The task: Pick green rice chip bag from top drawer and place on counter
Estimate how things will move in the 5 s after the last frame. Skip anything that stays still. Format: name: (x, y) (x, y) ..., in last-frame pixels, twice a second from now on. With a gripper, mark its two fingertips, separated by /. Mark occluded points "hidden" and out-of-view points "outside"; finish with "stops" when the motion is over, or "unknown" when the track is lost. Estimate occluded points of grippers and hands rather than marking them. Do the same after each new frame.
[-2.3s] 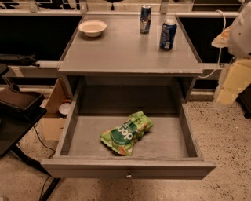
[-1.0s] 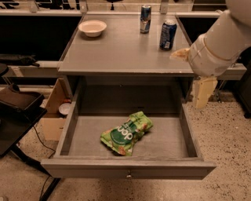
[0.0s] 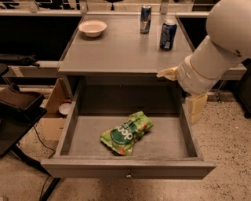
robot gripper: (157, 75)/(193, 124) (137, 89)/(174, 128) (125, 102)/(162, 134) (118, 112)/(153, 140) (118, 119)/(147, 143) (123, 124)/(141, 140) (118, 118)/(147, 143) (116, 116)/(149, 143) (120, 120)/(146, 143) (124, 124)/(141, 140) (128, 129)/(137, 137)

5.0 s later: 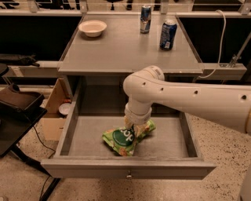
green rice chip bag: (129, 135) (133, 124) (139, 99) (140, 69) (131, 40) (123, 28) (120, 24) (114, 27) (109, 35) (111, 38) (114, 42)
robot gripper: (128, 129)/(137, 137) (131, 116)/(139, 122) (137, 91)/(146, 96) (138, 61)/(149, 65) (127, 35)/(139, 38) (119, 21)/(131, 24) (117, 16)/(127, 21) (113, 20)/(121, 25) (108, 26)/(116, 31) (102, 19)/(122, 34) (96, 11)/(128, 37)

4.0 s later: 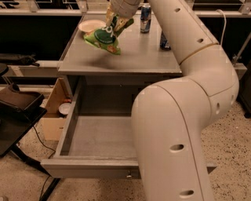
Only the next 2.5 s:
green rice chip bag: (109, 35) (111, 38) (114, 42) (115, 44) stops
robot gripper: (108, 26)/(116, 31) (102, 19)/(122, 34) (96, 11)/(128, 37) (93, 6)/(132, 39) (94, 3)/(134, 34) (95, 0)/(135, 30)

